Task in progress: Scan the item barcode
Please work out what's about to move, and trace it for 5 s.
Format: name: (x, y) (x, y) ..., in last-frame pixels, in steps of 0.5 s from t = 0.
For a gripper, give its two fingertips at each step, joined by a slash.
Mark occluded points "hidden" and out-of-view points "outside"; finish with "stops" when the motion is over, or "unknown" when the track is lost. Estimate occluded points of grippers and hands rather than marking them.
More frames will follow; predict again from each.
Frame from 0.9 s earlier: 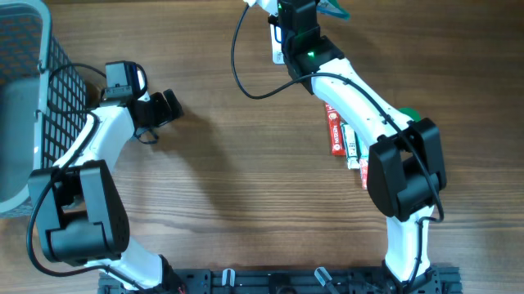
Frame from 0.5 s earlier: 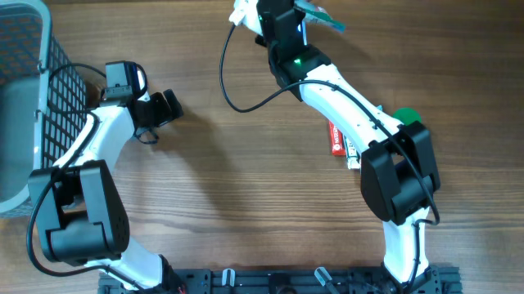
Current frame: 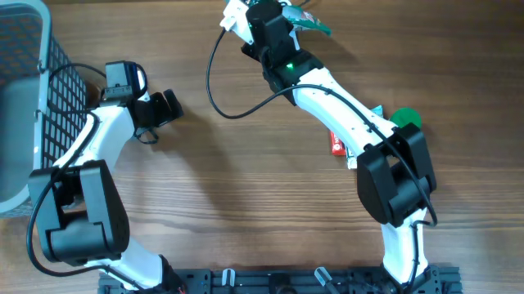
green 3M pouch: (291, 15) (297, 8) hidden hidden (299, 153) (294, 161) stops
robot's right gripper: (257, 20)/(257, 18) outside (271, 8)/(272, 7) (307, 39)/(309, 37) (298, 135)/(333, 123) (286, 96)/(322, 85) (283, 87)/(319, 75) (284, 80)/(322, 68) (325, 60)/(379, 39) (394, 156)/(450, 142) (378, 151)/(431, 135)

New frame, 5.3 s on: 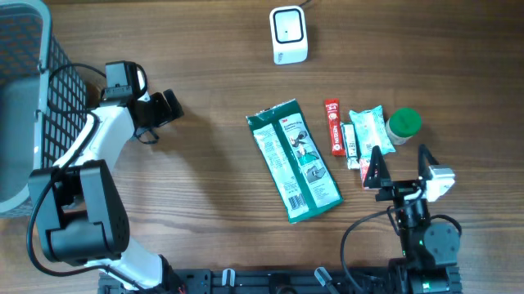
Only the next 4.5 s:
robot's left gripper: (147, 124)/(179, 108) (147, 124)/(179, 108) (146, 124)/(178, 108) (67, 81)/(117, 67) (56, 164)/(112, 156) (68, 148)/(123, 150) (111, 143)/(154, 142) (136, 155)/(176, 153) (132, 154)/(176, 155) (132, 154)/(176, 155)

